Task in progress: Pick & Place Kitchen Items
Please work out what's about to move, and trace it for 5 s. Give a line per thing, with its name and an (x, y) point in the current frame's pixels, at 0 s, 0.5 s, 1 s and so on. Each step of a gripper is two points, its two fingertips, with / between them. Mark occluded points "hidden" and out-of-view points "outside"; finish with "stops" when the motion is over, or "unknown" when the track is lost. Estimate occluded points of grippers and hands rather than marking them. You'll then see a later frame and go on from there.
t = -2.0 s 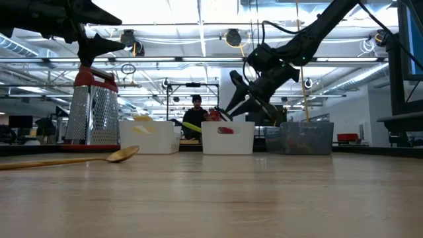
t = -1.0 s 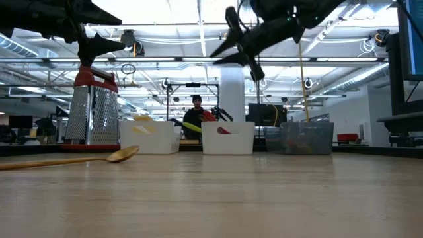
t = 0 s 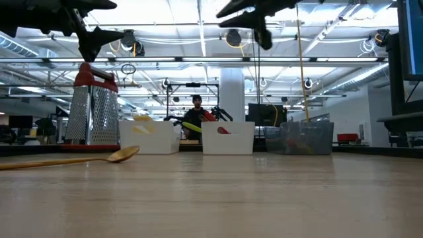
wooden spoon: (73, 160) (73, 160) (73, 160) (73, 160) (73, 160) (73, 160) (73, 160) (73, 160) (72, 160) (71, 160) (80, 150)
robot's left gripper: (125, 35)/(117, 7) (129, 43)/(123, 16) (114, 76)/(113, 56) (91, 121)/(98, 111) (84, 139)/(95, 134) (88, 137)/(101, 125) (99, 144)/(114, 130) (95, 144)/(102, 128) (78, 172)/(89, 173) (80, 174)/(83, 175) (87, 164)/(87, 164)
robot's right gripper: (217, 17)/(219, 24) (277, 11)/(276, 18) (309, 26)/(306, 32) (315, 24)/(312, 30) stops

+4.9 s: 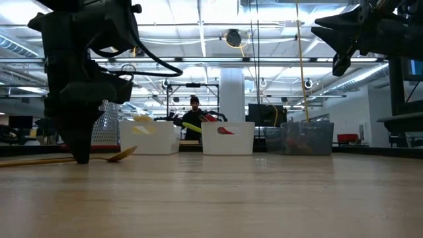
wooden spoon: (70, 159) (120, 115) (171, 72) (210, 58) (226, 85) (230, 101) (225, 106) (226, 111) (233, 119) (237, 127) (239, 131)
robot's left gripper: (83, 170)/(84, 170) (109, 138)/(110, 138) (187, 65)/(187, 65) (218, 55)/(218, 55) (232, 85)/(232, 85) (230, 103)/(230, 103) (228, 104)/(228, 104) (227, 105)/(227, 105) (235, 112)/(235, 112) (230, 115)/(236, 111) (237, 87)/(244, 79)
robot's right gripper: (315, 26)/(312, 32) (315, 26)/(312, 32) (314, 29)/(311, 35) (312, 32)/(310, 39) (312, 36)/(309, 42) stops

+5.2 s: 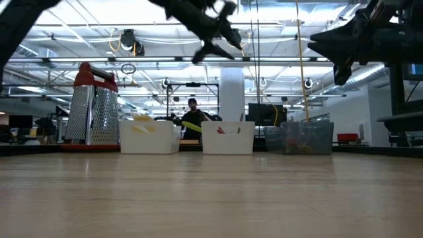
robot's left gripper: (233, 61)/(240, 52) (206, 15)/(212, 5) outside outside outside outside outside (147, 8)/outside (107, 28)/(100, 15) (89, 45)/(81, 34) (99, 53)/(91, 43)
robot's right gripper: (311, 43)/(309, 48) (310, 46)/(309, 52) (310, 51)/(308, 56) (308, 63)/(307, 67) (306, 65)/(305, 70) (306, 68)/(305, 72) (306, 70)/(305, 74) (306, 69)/(306, 73) (307, 64)/(307, 68) (316, 55)/(315, 60) (318, 70)/(317, 74)

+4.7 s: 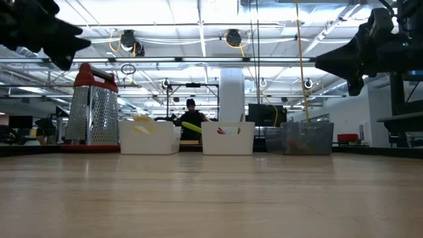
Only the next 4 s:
robot's left gripper: (91, 46)/(83, 36) (102, 57)/(94, 48) (107, 66)/(102, 57) (108, 63)/(103, 53) stops
robot's right gripper: (318, 64)/(317, 68) (318, 71)/(318, 75) (317, 75)/(317, 79) stops

